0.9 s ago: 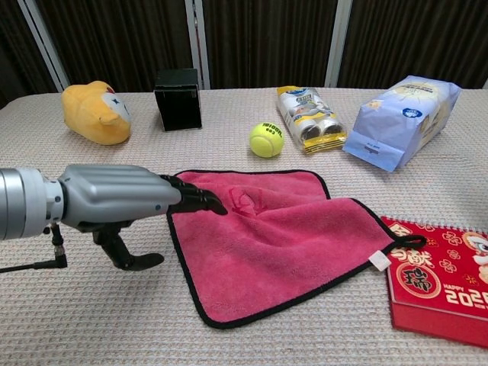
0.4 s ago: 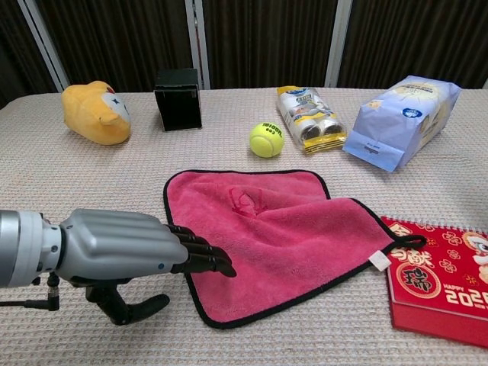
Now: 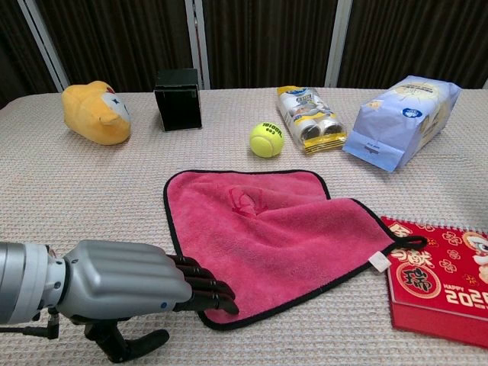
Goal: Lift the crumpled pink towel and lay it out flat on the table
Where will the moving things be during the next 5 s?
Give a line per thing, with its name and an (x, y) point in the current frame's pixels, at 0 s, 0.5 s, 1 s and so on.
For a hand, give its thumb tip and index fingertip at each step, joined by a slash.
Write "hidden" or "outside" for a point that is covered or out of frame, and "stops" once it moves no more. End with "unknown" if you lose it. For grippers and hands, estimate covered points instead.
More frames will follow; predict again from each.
pink towel: (270, 239) (268, 247) (264, 261) (259, 268) (254, 273) (252, 274) (251, 274) (251, 274) (251, 274) (246, 271) (242, 268)
five-fingered robot hand: (168, 335)/(238, 312) (151, 355)/(225, 333) (127, 364)/(201, 350) (108, 364)/(183, 361) (93, 364)/(169, 364) (85, 364)/(162, 361) (80, 338)/(173, 266) (121, 248)/(178, 211) (145, 232)/(192, 207) (134, 227)/(180, 204) (127, 228)/(176, 196)

